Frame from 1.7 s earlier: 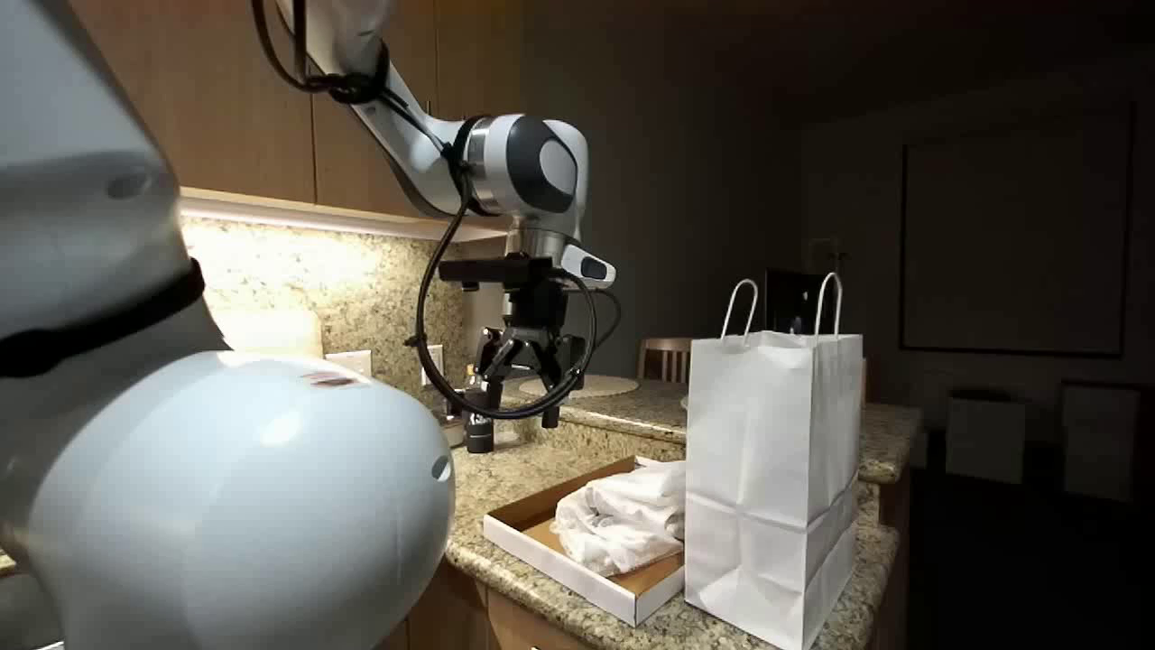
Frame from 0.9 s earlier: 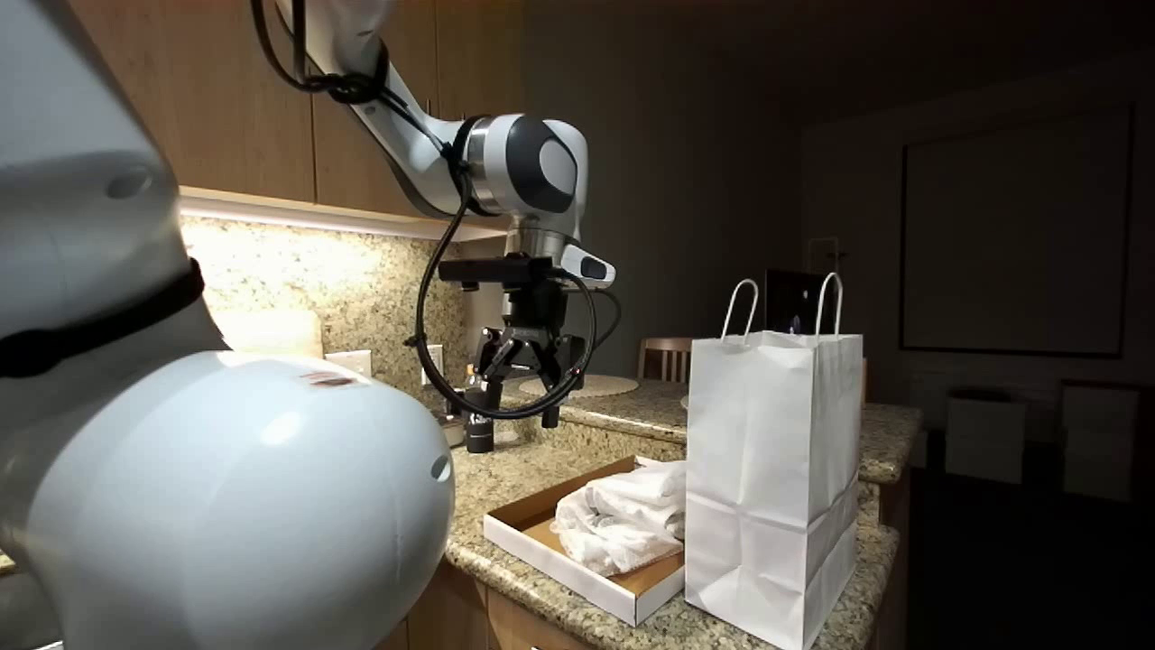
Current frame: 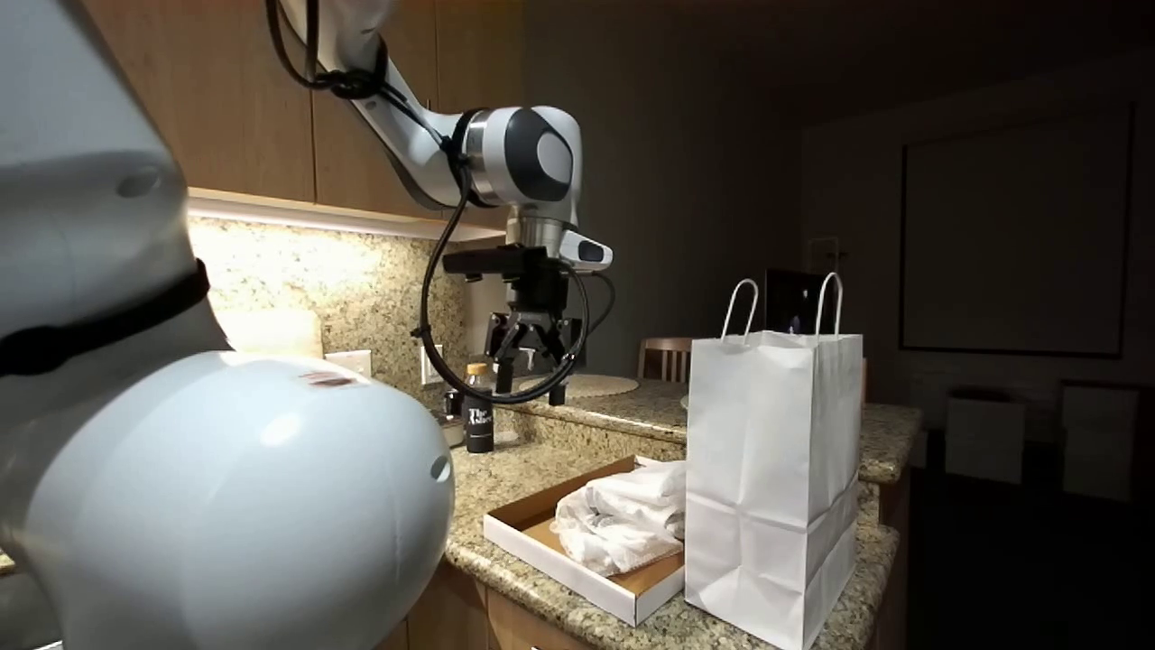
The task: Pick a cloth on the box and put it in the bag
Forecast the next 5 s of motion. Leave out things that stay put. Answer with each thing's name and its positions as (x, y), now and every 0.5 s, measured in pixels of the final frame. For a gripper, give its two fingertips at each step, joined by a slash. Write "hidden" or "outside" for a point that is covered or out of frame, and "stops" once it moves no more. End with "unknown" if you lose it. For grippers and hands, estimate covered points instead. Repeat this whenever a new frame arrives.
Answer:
gripper: (555, 405)/(507, 395) (574, 376)/(537, 372) (584, 389)/(553, 388) (587, 402)/(556, 402) (595, 442)/(563, 448) (595, 476)/(564, 489) (617, 481)/(588, 498) (619, 484)/(590, 499) (627, 501)/(604, 515) (620, 500)/(610, 507) (620, 493)/(615, 496)

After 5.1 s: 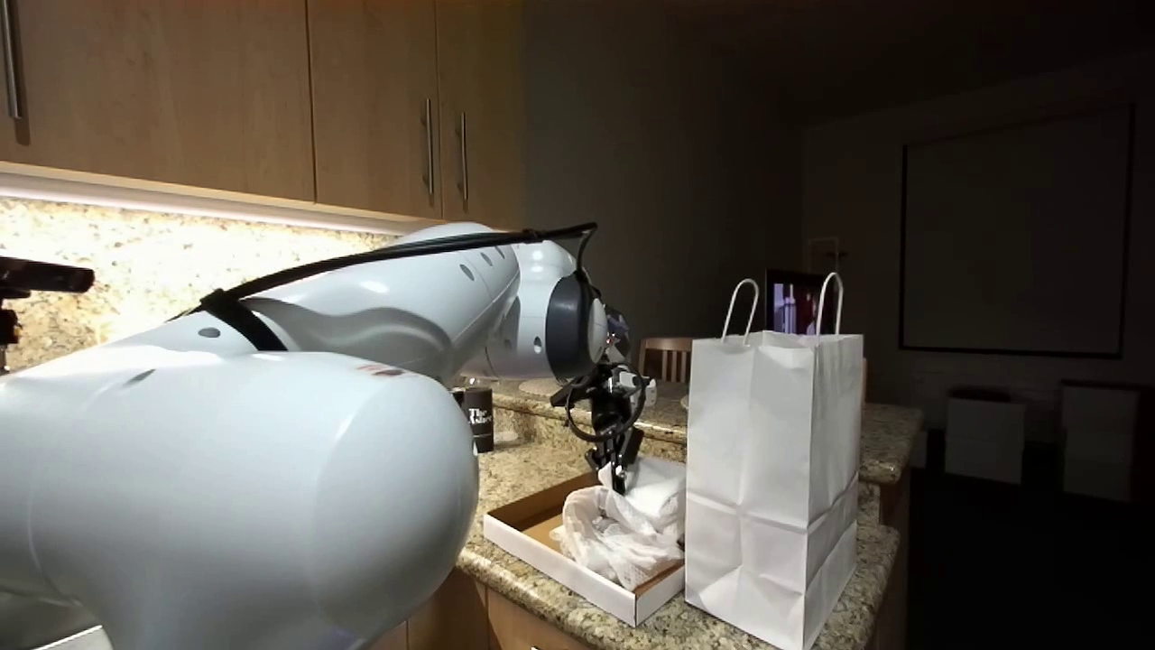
white cloth: (646, 489) (643, 482) (643, 482) (642, 491) (639, 487) (627, 459) (618, 418) (622, 335) (647, 253) (703, 191) (741, 233)
gripper: (619, 492)/(615, 494) (614, 480)/(609, 482) (614, 480)/(610, 482) (620, 473)/(604, 480) (615, 479)/(611, 481) (616, 462)/(612, 464) (608, 393)/(603, 394) (597, 305)/(593, 306) (610, 225)/(607, 226) (658, 163)/(655, 164) (709, 158)/(704, 159)

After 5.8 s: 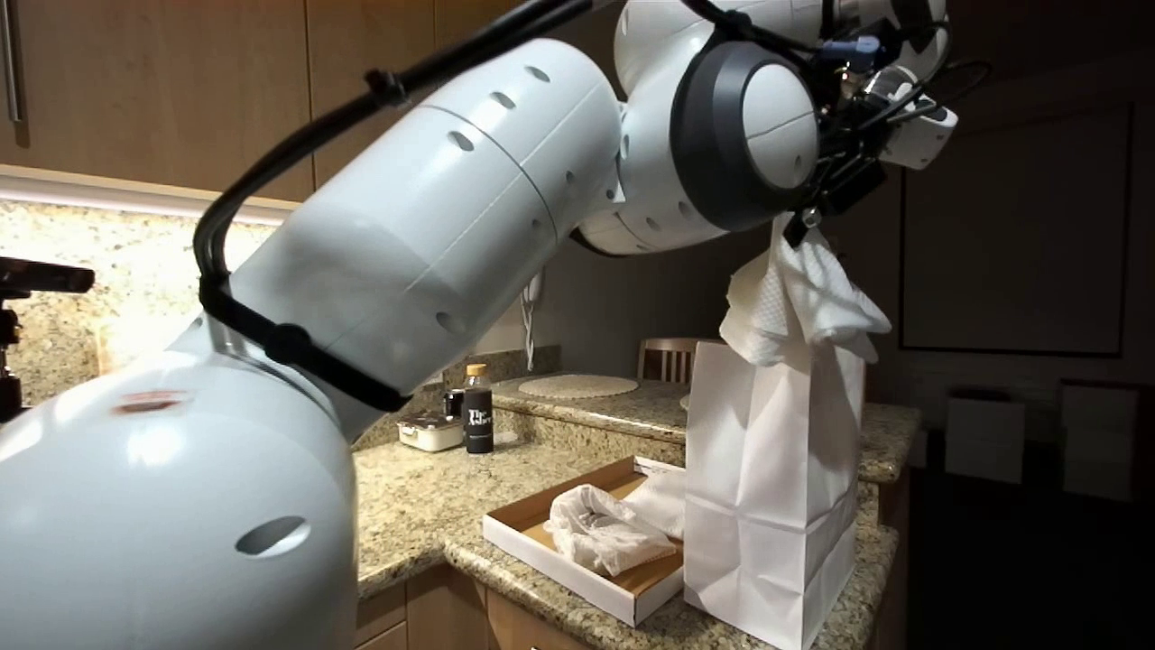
white cloth: (803, 300) (809, 302) (778, 272) (728, 224) (679, 177) (672, 176) (681, 191) (784, 241) (901, 296) (899, 290) (882, 286)
white paper bag: (772, 478) (776, 480) (779, 480) (782, 479) (784, 479) (785, 478) (785, 478) (791, 480) (797, 482) (833, 481) (853, 479)
gripper: (787, 239)/(780, 241) (815, 259)/(807, 260) (819, 214)/(811, 216) (776, 147)/(768, 150) (677, 116)/(671, 119) (637, 132)/(631, 135) (697, 142)/(689, 144) (838, 173)/(829, 174) (985, 257)/(976, 257) (970, 249)/(962, 251) (919, 227)/(913, 230)

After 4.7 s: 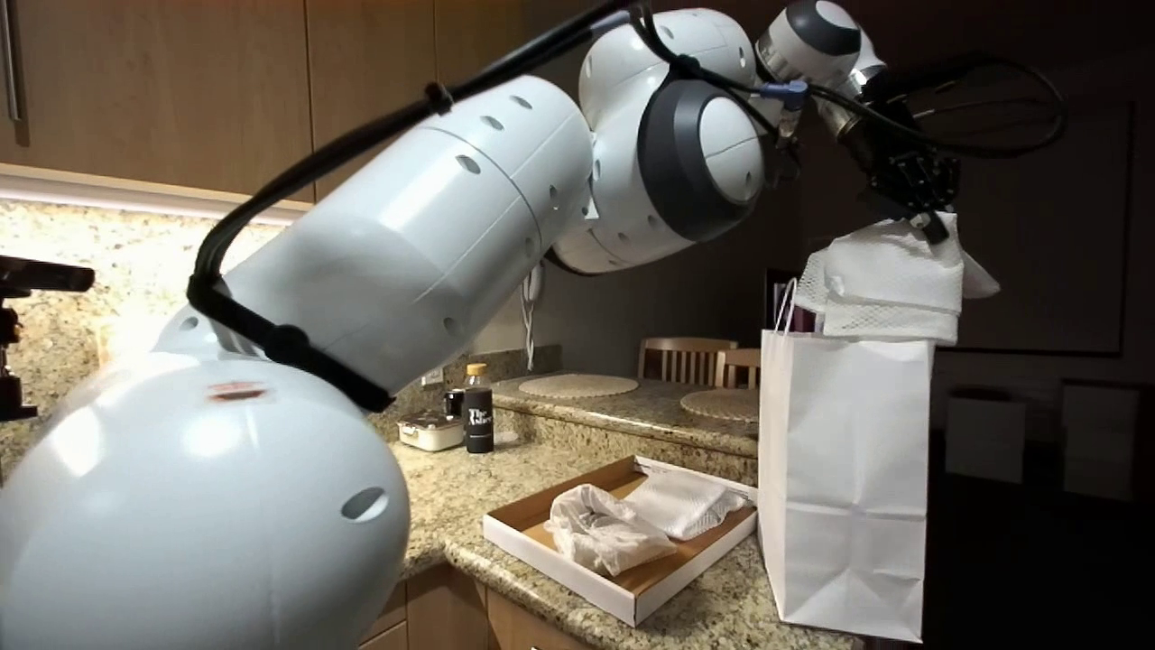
white cloth: (892, 285) (877, 287) (863, 289) (858, 298) (856, 309) (864, 326) stops
white paper bag: (846, 480) (856, 479) (865, 477) (867, 476) stops
gripper: (953, 238)/(946, 240) (909, 228)/(904, 231) (902, 232)/(898, 235) (888, 252)/(885, 255) (881, 265)/(877, 268) (882, 275)/(871, 285) (880, 275)/(860, 298) (874, 271)/(853, 298) (866, 258)/(848, 286) (859, 224)/(846, 253) (864, 174)/(852, 209)

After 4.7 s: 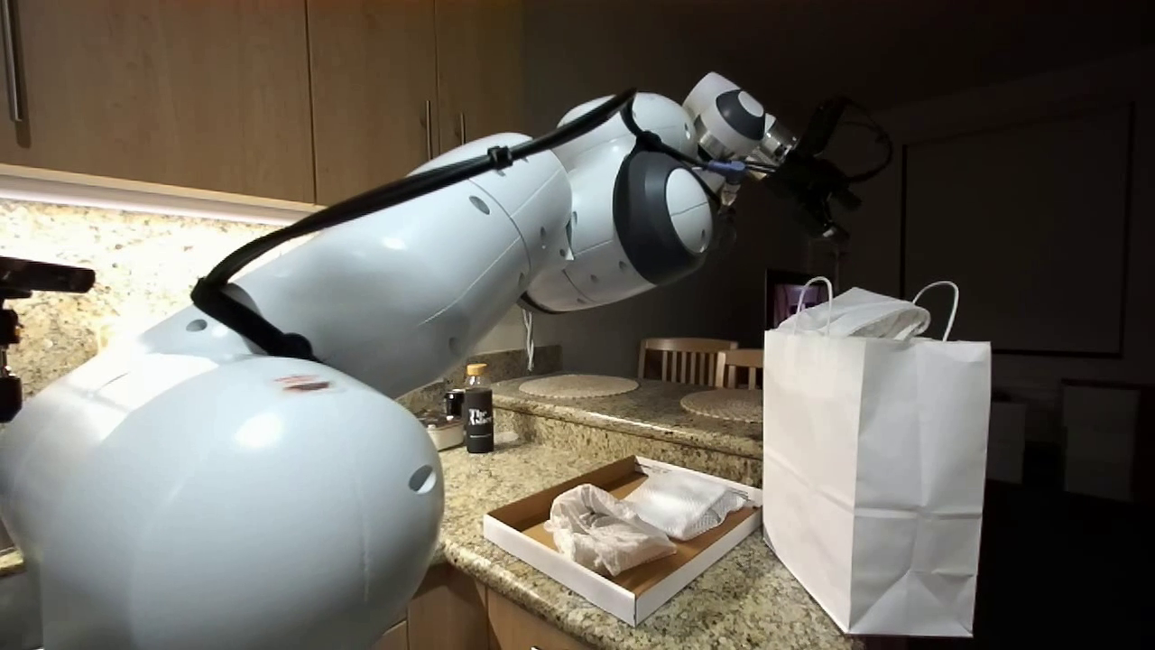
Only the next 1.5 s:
gripper: (858, 207)/(846, 238) (877, 156)/(863, 193) (915, 107)/(879, 134) (867, 44)/(811, 43)

